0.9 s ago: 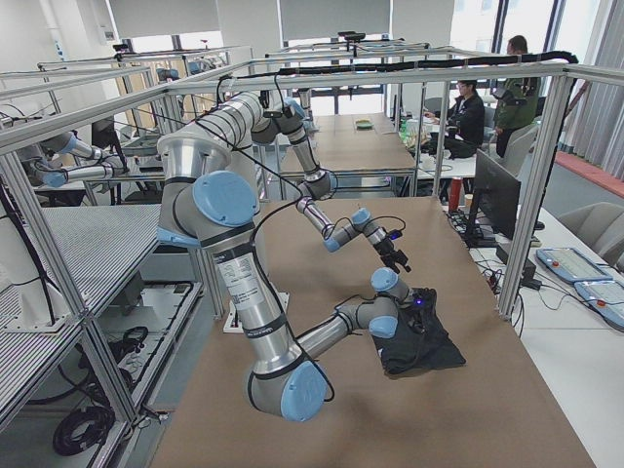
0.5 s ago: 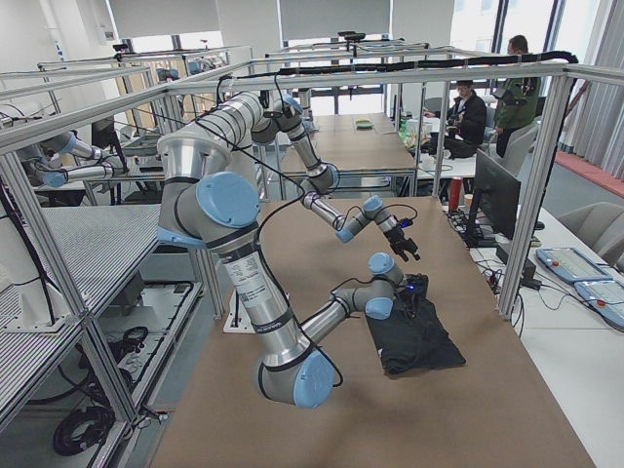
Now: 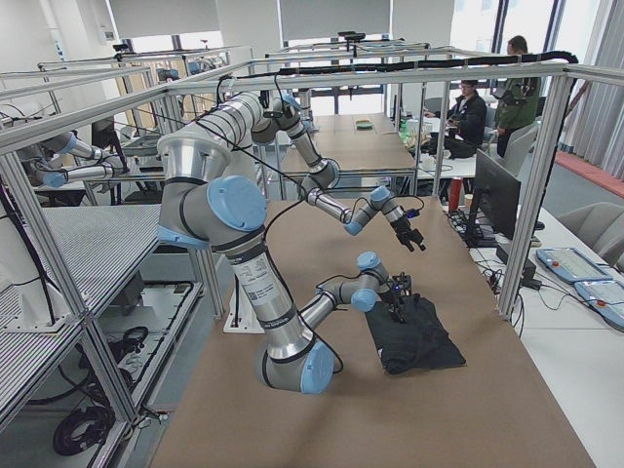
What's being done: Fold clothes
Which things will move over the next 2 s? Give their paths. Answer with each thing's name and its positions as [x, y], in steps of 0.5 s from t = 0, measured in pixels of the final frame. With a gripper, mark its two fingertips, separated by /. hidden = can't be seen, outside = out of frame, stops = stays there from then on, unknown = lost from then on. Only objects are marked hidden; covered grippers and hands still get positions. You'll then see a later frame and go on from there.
left gripper: [412, 251]/[424, 249] [416, 248]/[427, 247] [419, 245]/[430, 245] [424, 238]/[434, 238] [435, 207]/[439, 206]
right gripper: [395, 321]/[404, 322] [435, 338]/[442, 338] [475, 356]/[480, 354] [512, 380]/[521, 380] [539, 438]/[574, 458]

